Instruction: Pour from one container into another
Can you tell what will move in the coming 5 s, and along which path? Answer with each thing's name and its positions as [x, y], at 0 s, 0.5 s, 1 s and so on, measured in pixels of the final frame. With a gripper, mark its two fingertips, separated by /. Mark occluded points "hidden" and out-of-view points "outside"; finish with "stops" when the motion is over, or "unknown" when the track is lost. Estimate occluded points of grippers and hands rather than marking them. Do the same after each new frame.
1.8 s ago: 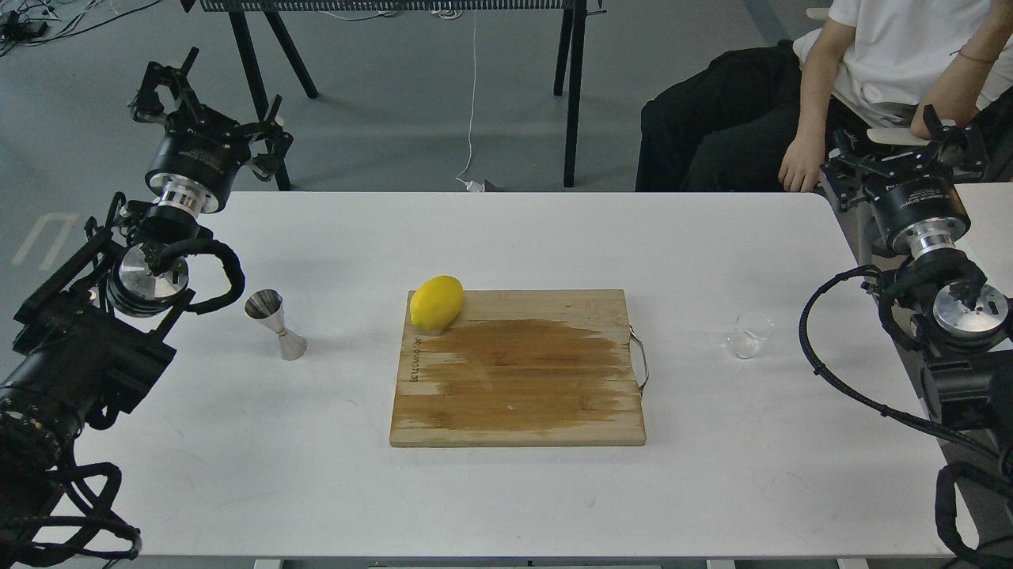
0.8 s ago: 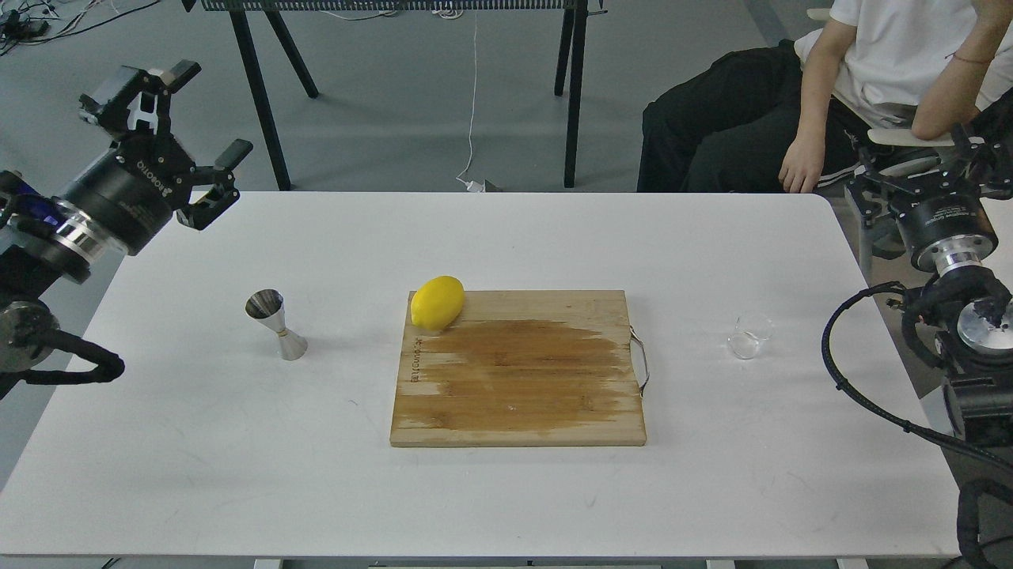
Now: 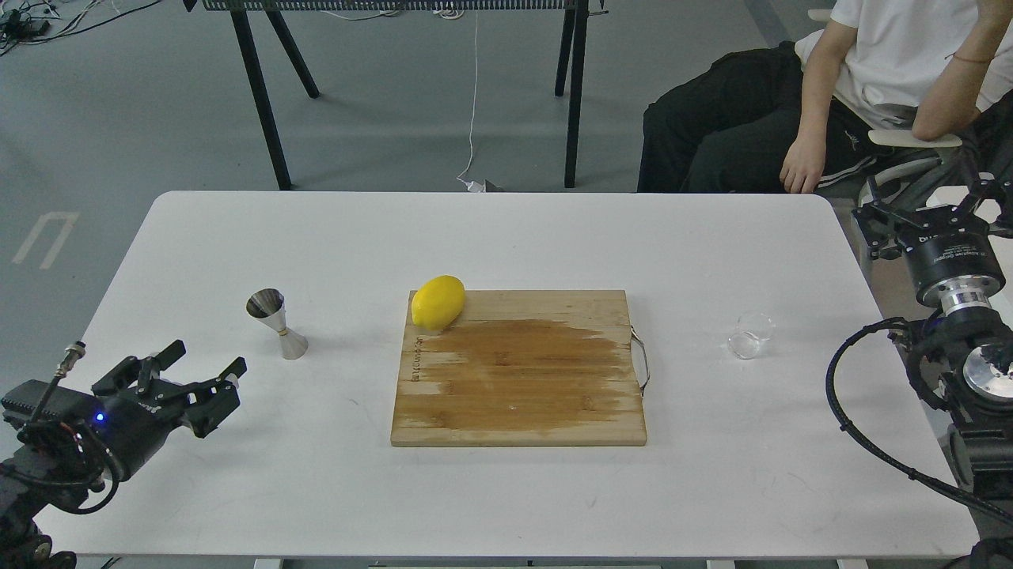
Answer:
steel jigger: [277, 324] [277, 324] [277, 324] [277, 324] [293, 260] [309, 195] [441, 211] [542, 302] [537, 318] [529, 323] [521, 327]
robot's left gripper: [245, 362]/[190, 345] [283, 346]/[233, 334] [300, 328]/[264, 320] [298, 318]/[276, 314] [293, 314]/[288, 313] [323, 209]/[318, 207] [491, 179]/[485, 175] [553, 317]/[548, 312] [545, 335]/[531, 322] [548, 344]/[513, 314] [555, 362]/[517, 331]
robot's right gripper: [967, 158]/[879, 174] [968, 166]/[880, 182] [961, 167]/[874, 184] [961, 169]/[874, 187] [960, 169]/[874, 187] [970, 171]/[882, 189] [989, 190]/[901, 208] [997, 197]/[909, 214] [1000, 203]/[911, 219] stops

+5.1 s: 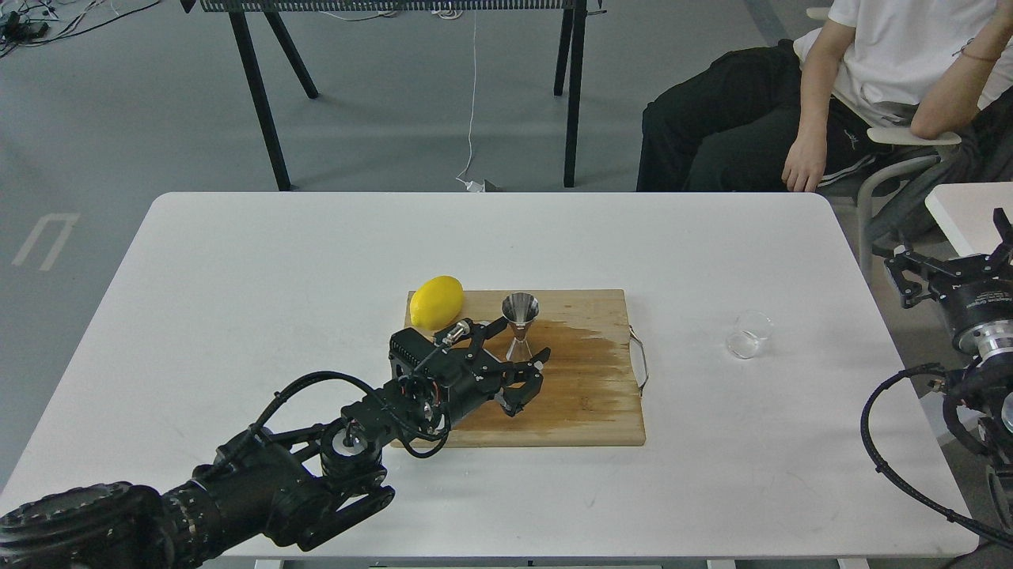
small clear glass cup: [749, 335] [749, 335] [749, 335] [749, 335] [749, 335] [749, 335] [749, 335] [749, 335] [751, 334] [741, 326] [717, 271]
robot's left gripper: [547, 354]/[508, 323] [460, 348]/[419, 319] [387, 250]/[349, 247] [261, 118]/[293, 173] [160, 126]/[236, 167] [135, 130]/[213, 167] [132, 126]/[210, 164] [117, 129]/[195, 167] [116, 128]/[194, 167] [115, 123]/[194, 161] [105, 114]/[185, 153]
robot's right gripper: [998, 211]/[910, 227] [996, 217]/[908, 233] outside/[944, 256] outside/[943, 273] [913, 291]/[834, 311] [850, 325]/[778, 337] [807, 342]/[743, 349] [777, 326]/[720, 333] [761, 323]/[725, 327] [747, 318]/[725, 321] [717, 257]/[696, 261]

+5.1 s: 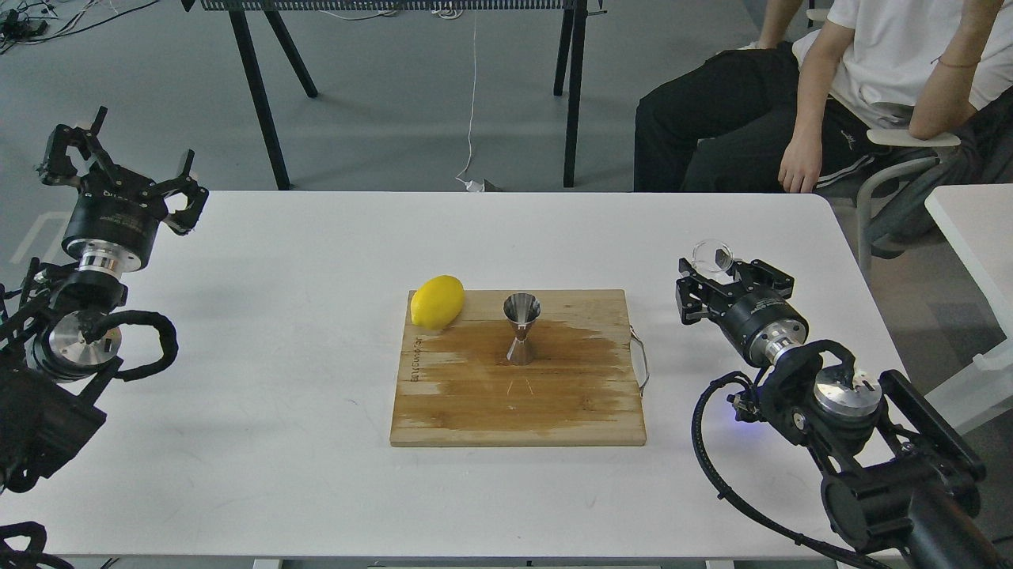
small clear glass cup: [712, 261] [598, 264] [544, 268] [533, 273] [534, 269] [546, 271] [543, 273] [536, 272] [509, 275] [517, 269] [520, 267]
robot's left gripper: [102, 113]/[182, 153] [97, 111]/[178, 151] [91, 111]/[173, 151] [89, 110]/[171, 150] [85, 110]/[167, 150] [84, 110]/[166, 150] [78, 108]/[161, 149] [80, 109]/[163, 149] [79, 108]/[162, 149] [76, 108]/[159, 149] [71, 107]/[155, 147]
robot's right gripper: [706, 247]/[685, 252] [580, 237]/[563, 251] [543, 244]/[530, 263] [534, 248]/[527, 268] [534, 241]/[530, 261] [549, 241]/[547, 261] [543, 243]/[543, 263] [536, 242]/[536, 261] [510, 244]/[511, 263] [516, 240]/[517, 259] [528, 231]/[530, 249]

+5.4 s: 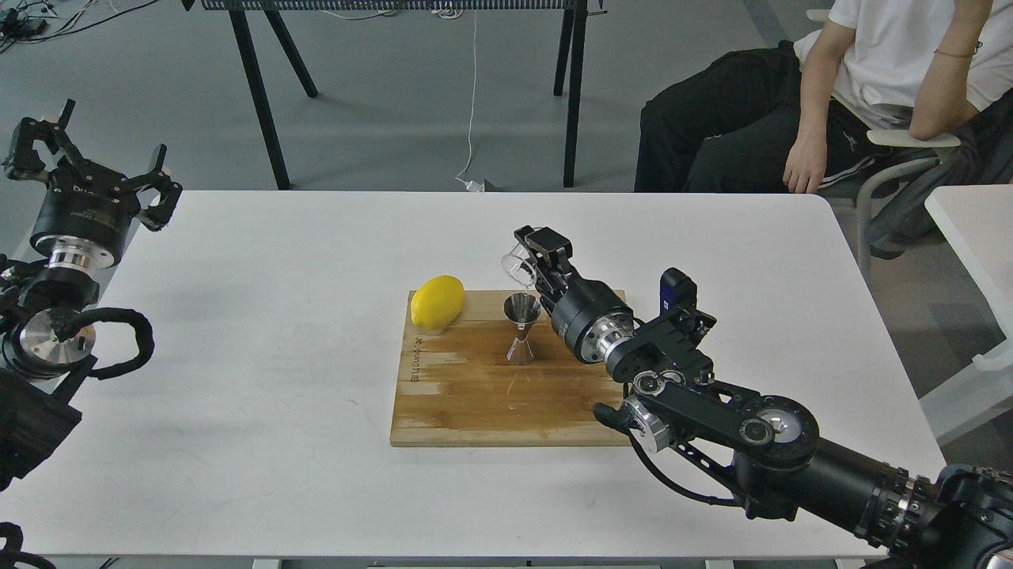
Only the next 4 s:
small clear glass cup: [522, 266] [521, 262] [523, 265] [531, 264] [566, 248] [674, 254] [727, 313] [747, 334] [749, 335]
robot's right gripper: [521, 236]/[524, 253] [512, 240]/[518, 256] [512, 250]/[520, 263] [514, 247]/[523, 259] [560, 215]/[561, 233] [676, 225]/[659, 243] [745, 306]/[724, 312] [754, 327]/[727, 332] [758, 328]/[725, 335]

